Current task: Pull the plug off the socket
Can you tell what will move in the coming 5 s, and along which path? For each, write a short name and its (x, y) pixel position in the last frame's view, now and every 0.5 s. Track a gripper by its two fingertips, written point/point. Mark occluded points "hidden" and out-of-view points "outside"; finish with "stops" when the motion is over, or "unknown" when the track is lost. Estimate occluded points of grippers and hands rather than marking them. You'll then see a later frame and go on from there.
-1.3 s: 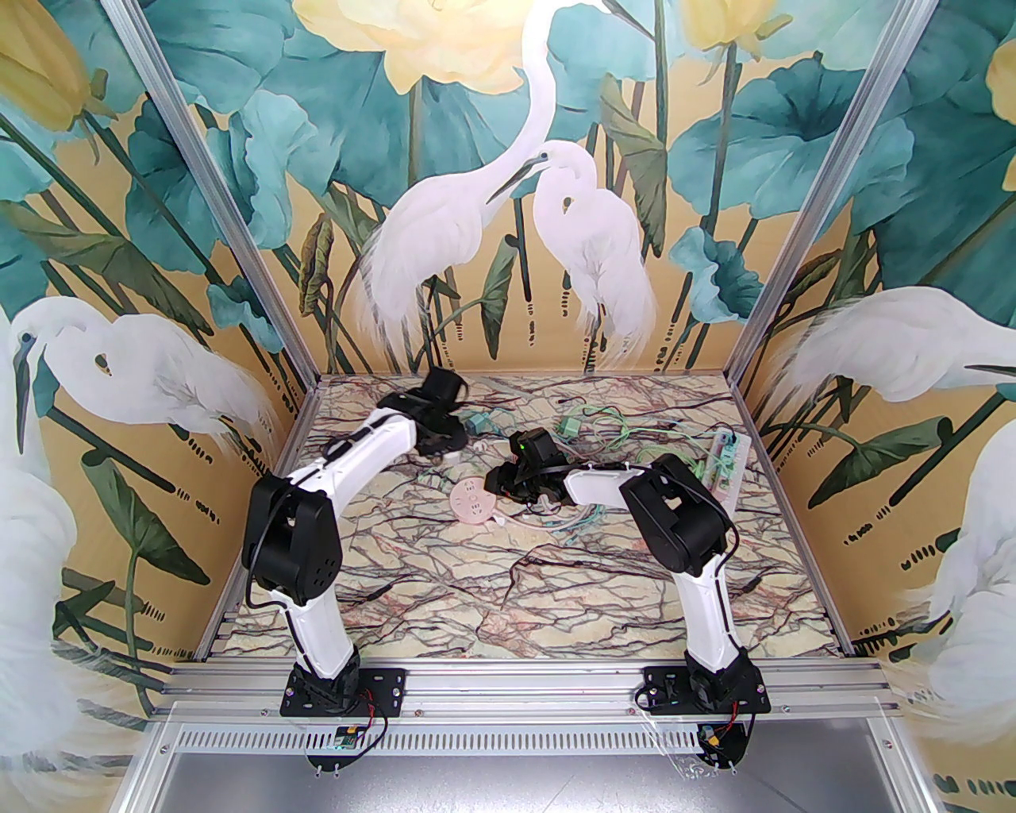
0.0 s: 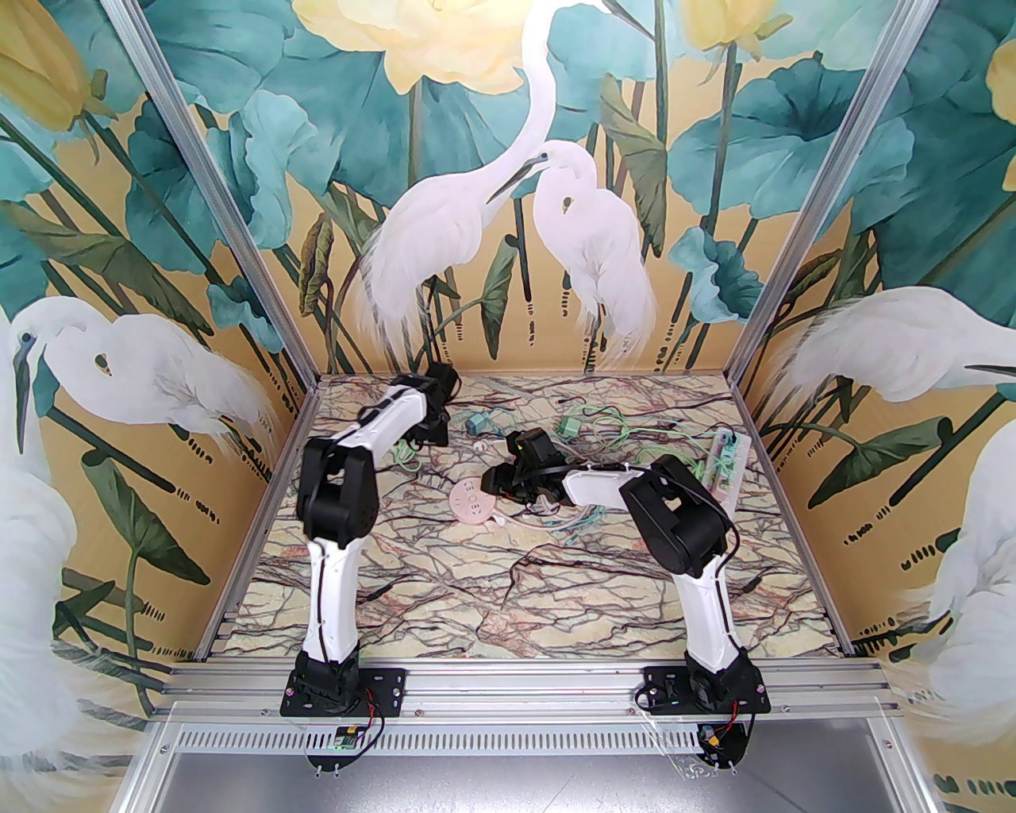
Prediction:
white power strip: (726, 473) (724, 475) (723, 477) (722, 480) (719, 480) (704, 475) (681, 474) (676, 473) (679, 472) (653, 476) (606, 484)
teal plug with green cable: (719, 462) hidden hidden hidden hidden hidden (676, 459) hidden hidden hidden hidden
teal plug with teal cable: (724, 449) (724, 450) (725, 451) (726, 453) (724, 447) (712, 439) (694, 442) hidden hidden (645, 446) (617, 450)
teal plug with black cable: (727, 438) (728, 439) (728, 439) (729, 440) (730, 434) (719, 427) (704, 431) (701, 434) (703, 433) (674, 435) (625, 441)
light green charger: (568, 427) (568, 427) (568, 427) (568, 427) (568, 427) (569, 425) (570, 422) (570, 421) (570, 421) (566, 419) (553, 413)
left gripper: (416, 443)/(440, 445) (448, 455)/(465, 464) (479, 467)/(489, 484) (511, 480)/(514, 503) (512, 482)/(515, 506) (513, 483)/(516, 506) (513, 483)/(516, 506) (513, 483)/(516, 506) (513, 483)/(516, 506) (513, 483)/(516, 506) (497, 479)/(502, 503)
right gripper: (486, 481)/(497, 497) (553, 489)/(569, 507) (620, 496)/(642, 517) (687, 503)/(714, 527) (686, 499)/(713, 524) (668, 491)/(696, 516) (628, 502)/(657, 525) (626, 493)/(654, 515) (636, 478)/(664, 500) (608, 486)/(637, 508) (559, 498)/(588, 519)

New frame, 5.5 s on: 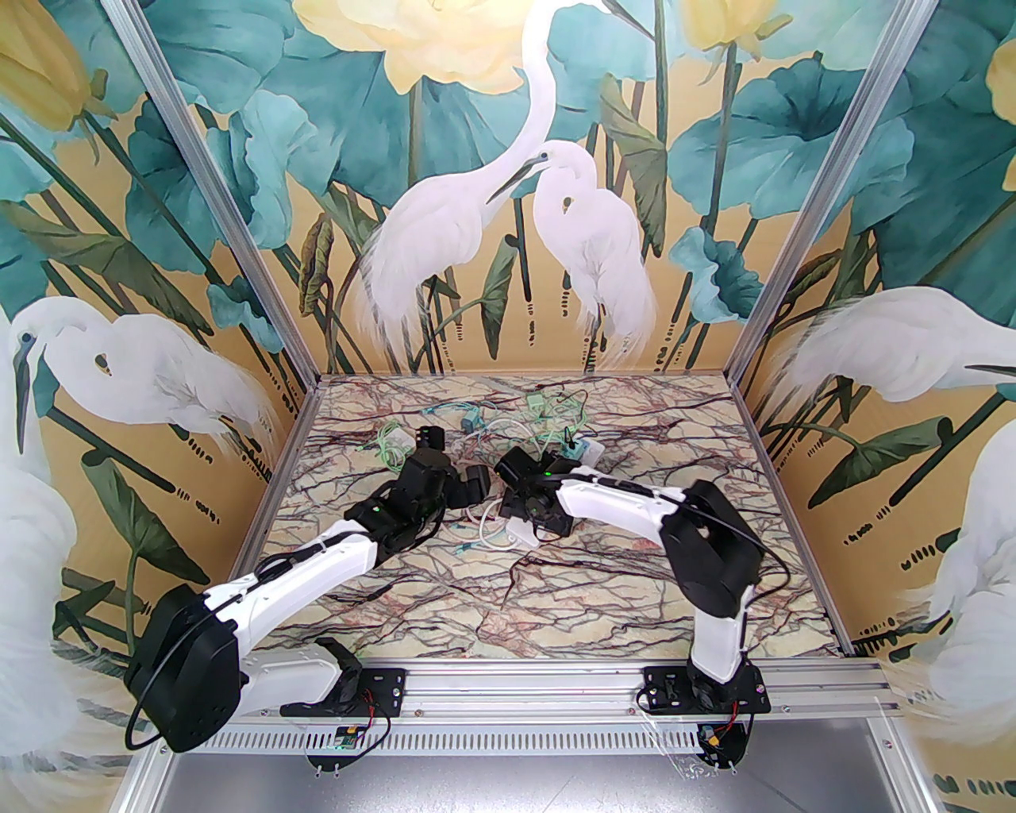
left gripper: (472, 473)/(478, 497) (497, 479)/(506, 501) (523, 485)/(535, 505) (535, 487)/(550, 506) (537, 486)/(552, 502) (536, 485)/(552, 498) (534, 484)/(550, 495) (530, 481)/(546, 492) (523, 473)/(539, 484) (507, 472)/(523, 483) (466, 495)/(482, 503)
right gripper: (506, 506)/(537, 526) (536, 499)/(560, 520) (566, 492)/(583, 515) (573, 490)/(587, 514) (567, 494)/(580, 516) stops

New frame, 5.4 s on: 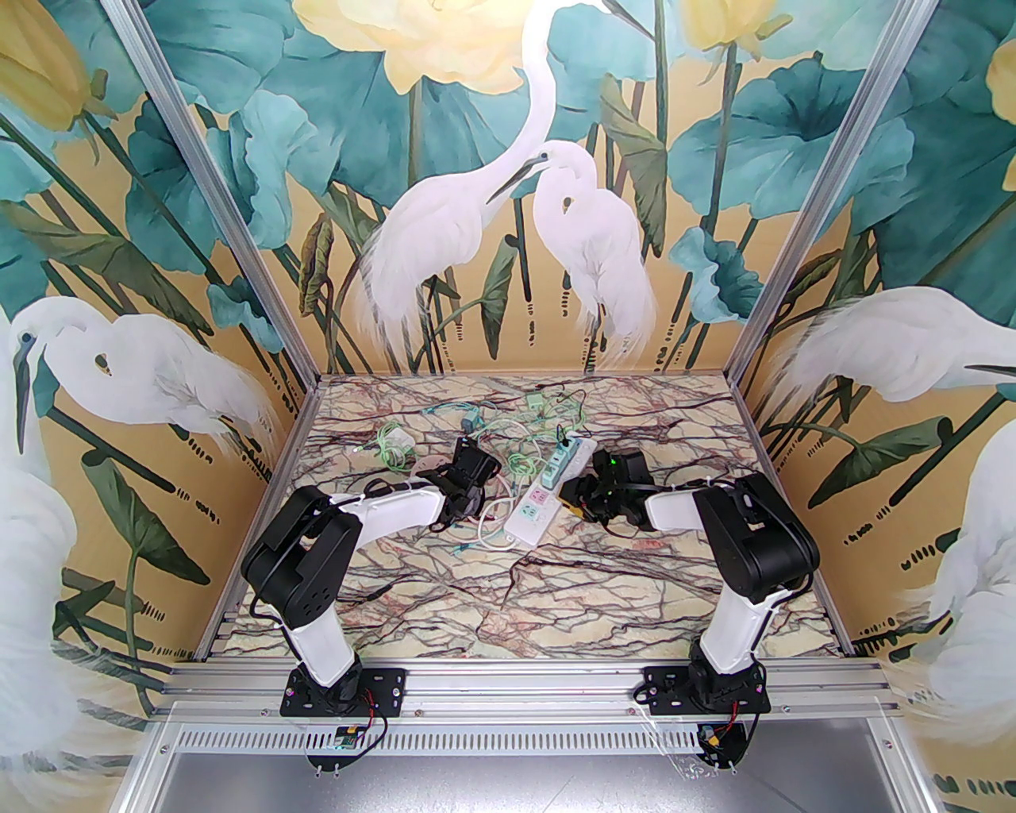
left gripper: (462, 499)/(478, 506) (435, 522)/(452, 529) (417, 540)/(437, 547) (447, 534)/(468, 543) (504, 495)/(520, 513) (534, 478)/(549, 497) (543, 473)/(560, 489) (544, 470)/(563, 483) stops

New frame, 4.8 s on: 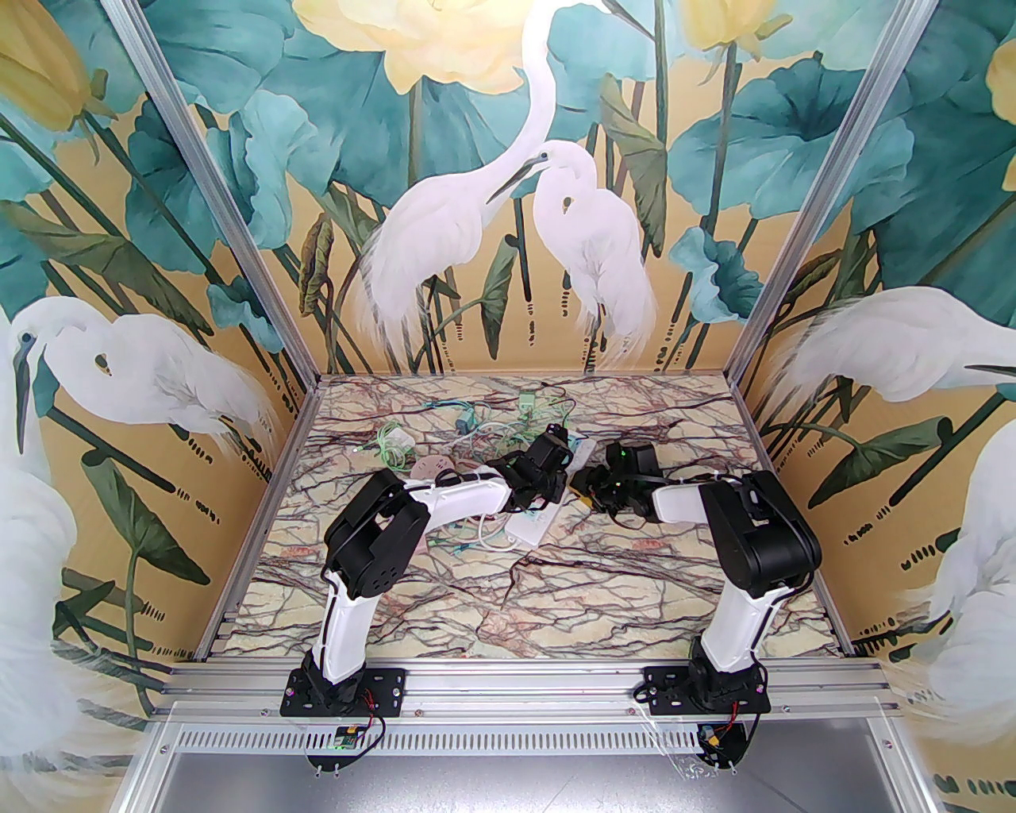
left gripper: (544, 470)/(562, 480) (540, 468)/(557, 478) (535, 463)/(553, 472) (531, 457)/(549, 467) (503, 460)/(521, 470) (440, 474)/(457, 485) (370, 473)/(389, 484) (356, 478)/(374, 489) (347, 499)/(367, 508) (372, 494)/(395, 503) (451, 466)/(469, 484)

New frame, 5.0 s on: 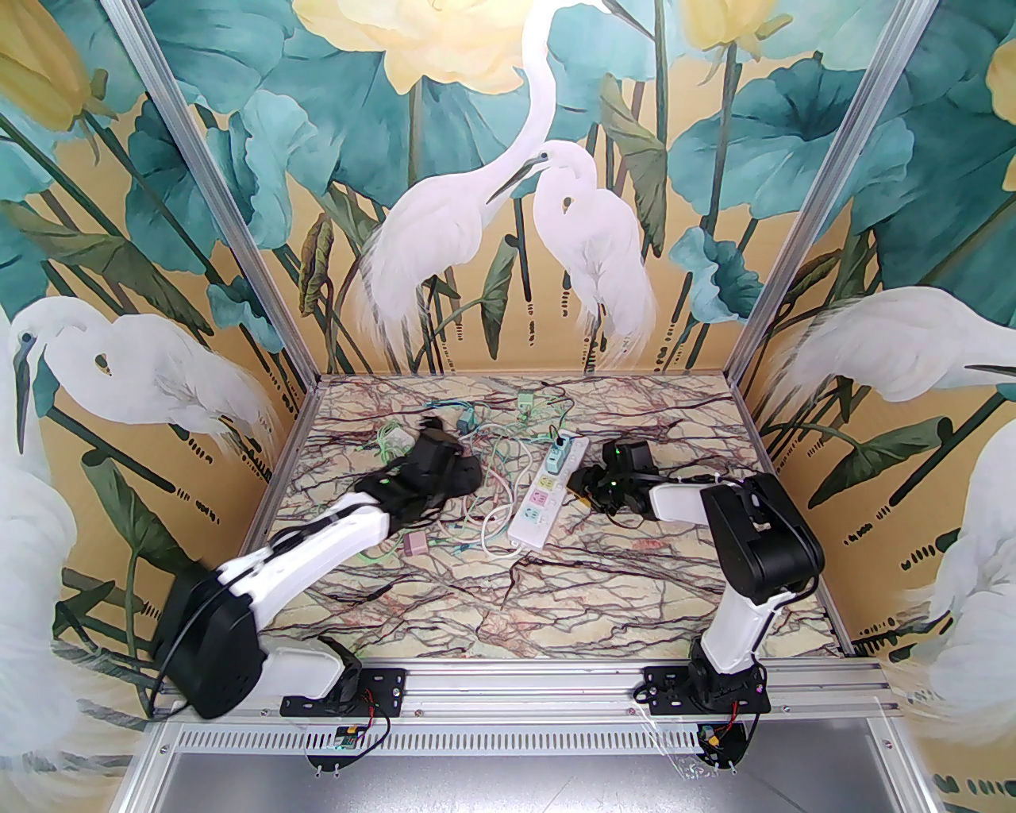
teal plug with teal cable: (556, 459) (556, 459) hidden hidden hidden hidden hidden hidden hidden hidden (330, 326)
light green charger: (525, 403) (525, 403) (525, 403) (525, 403) (525, 403) (525, 403) (525, 403) hidden hidden hidden (484, 419)
left gripper: (457, 464)/(475, 483) (516, 460)/(532, 478) (540, 458)/(557, 473) (547, 456)/(566, 469) (547, 456)/(565, 466) (546, 456)/(564, 465) (549, 457)/(566, 466) (541, 426)/(558, 436) (506, 385)/(524, 394) (406, 344)/(426, 355) (326, 328)/(349, 339)
right gripper: (570, 481)/(583, 502) (576, 473)/(587, 493) (577, 467)/(588, 488) (576, 463)/(586, 483) (575, 462)/(585, 483) stops

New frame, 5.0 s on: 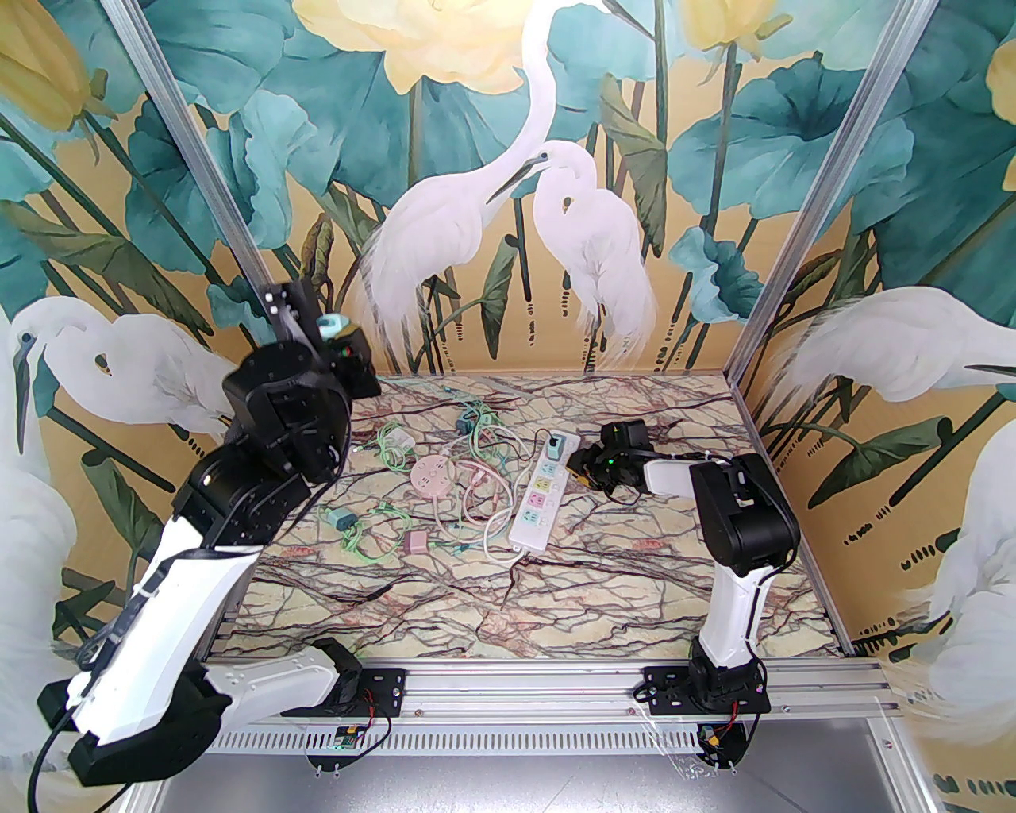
left gripper: (324, 321)/(348, 332) (352, 435)/(371, 445) (359, 501)/(377, 510) (375, 499)/(396, 507) (442, 468)/(461, 480) (510, 447)/(527, 463) (543, 448)/(561, 462) (548, 446)/(567, 458) (545, 443)/(562, 453) (542, 443)/(560, 453) (549, 448)/(567, 458)

